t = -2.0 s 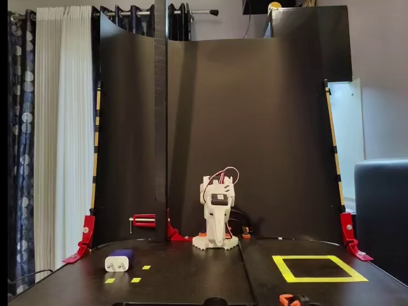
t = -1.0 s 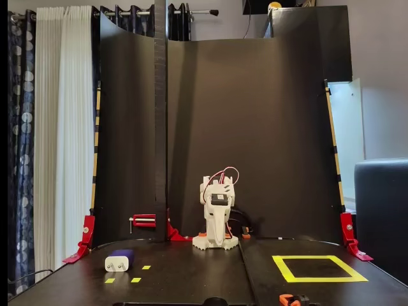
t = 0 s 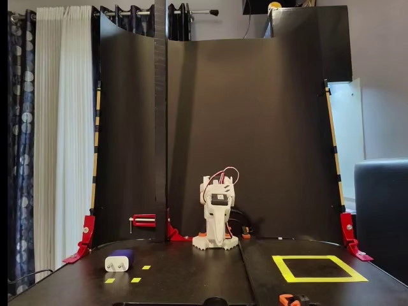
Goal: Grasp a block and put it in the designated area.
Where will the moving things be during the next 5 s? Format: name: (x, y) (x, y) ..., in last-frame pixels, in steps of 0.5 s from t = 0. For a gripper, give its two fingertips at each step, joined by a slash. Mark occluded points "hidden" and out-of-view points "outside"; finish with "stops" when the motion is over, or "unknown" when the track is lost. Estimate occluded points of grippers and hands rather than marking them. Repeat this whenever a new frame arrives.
gripper: (220, 248)/(220, 247) (220, 248)/(220, 247) (219, 247)/(219, 247) (212, 237)/(212, 237) (205, 222)/(205, 222) (193, 226)/(194, 226) (173, 229)/(174, 229) (149, 233)/(150, 233) (127, 238)/(128, 238) (110, 243)/(110, 243) (105, 244)/(128, 246)

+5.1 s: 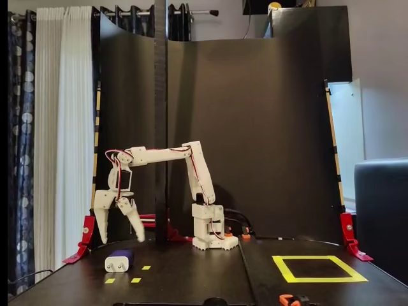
purple and white charger block: (119, 261) (119, 261) (119, 261) (119, 261) (122, 254) (124, 248) (136, 244) (149, 241) (178, 245) (233, 242) (272, 238)
gripper: (105, 244)/(133, 246) (106, 249)/(143, 250) (103, 265)/(141, 265) (104, 267)/(136, 267) (104, 269)/(126, 269) (112, 258)/(134, 257) (123, 236)/(144, 235) (133, 239)/(155, 239) (161, 256)/(186, 257) (218, 253)/(244, 253) (261, 247)/(285, 247)

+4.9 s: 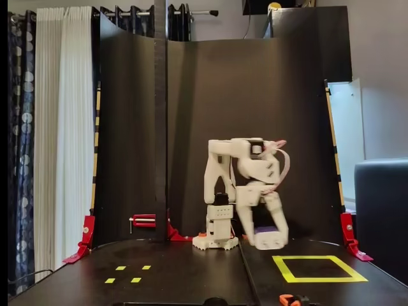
purple and white charger block: (268, 238) (295, 237) (300, 245) (305, 253) (310, 261) stops
gripper: (256, 247)/(281, 247) (282, 245)/(305, 244) (294, 246)/(316, 244) (298, 259)/(320, 258) (297, 269)/(318, 269) (296, 270)/(318, 271) (296, 268)/(331, 268) (296, 254)/(331, 252) (294, 237)/(328, 234) (293, 230)/(299, 229) (279, 214)/(279, 214)

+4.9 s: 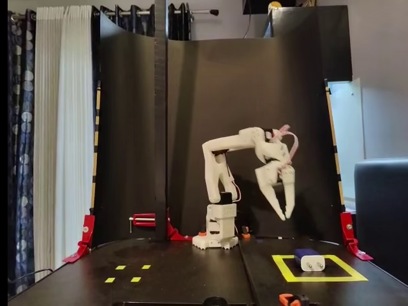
gripper: (283, 219)/(284, 219) (251, 192)/(252, 191) (235, 186)/(235, 186) (226, 195)/(226, 194) (222, 219)/(222, 216) (221, 237)/(221, 237) (220, 247)/(220, 247) (220, 248)/(220, 248) stops

